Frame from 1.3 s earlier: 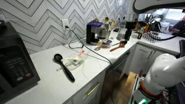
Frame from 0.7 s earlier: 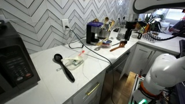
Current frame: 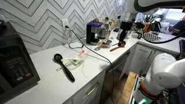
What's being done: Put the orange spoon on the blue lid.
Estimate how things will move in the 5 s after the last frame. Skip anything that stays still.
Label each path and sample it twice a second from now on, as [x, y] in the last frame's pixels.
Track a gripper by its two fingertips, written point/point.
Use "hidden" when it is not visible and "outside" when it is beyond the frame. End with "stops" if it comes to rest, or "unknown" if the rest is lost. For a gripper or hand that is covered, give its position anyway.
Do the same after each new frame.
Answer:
gripper: [120, 43]/[119, 46] [116, 43]/[115, 47] [114, 43]/[112, 47] [95, 44]/[87, 46] [84, 41]/[75, 41] [81, 44]/[73, 43] [81, 45]/[73, 44] [85, 47]/[77, 46] [85, 51]/[78, 50] [84, 53]/[78, 52] [82, 53]/[81, 53]

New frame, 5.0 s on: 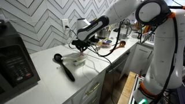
small orange spoon: [82, 53] [77, 50] [80, 37] [85, 22] [89, 11] [92, 17] [96, 20] [95, 20] [95, 21] stops
gripper: [82, 53]/[81, 53] [79, 50]/[78, 50] [65, 36]/[64, 36] [76, 11]/[75, 10] [92, 10]/[91, 9] [93, 16]/[93, 16] [97, 19]/[96, 19] [95, 19]/[95, 19] [96, 21]/[95, 21] [97, 22]/[95, 21] [93, 14]/[89, 10]

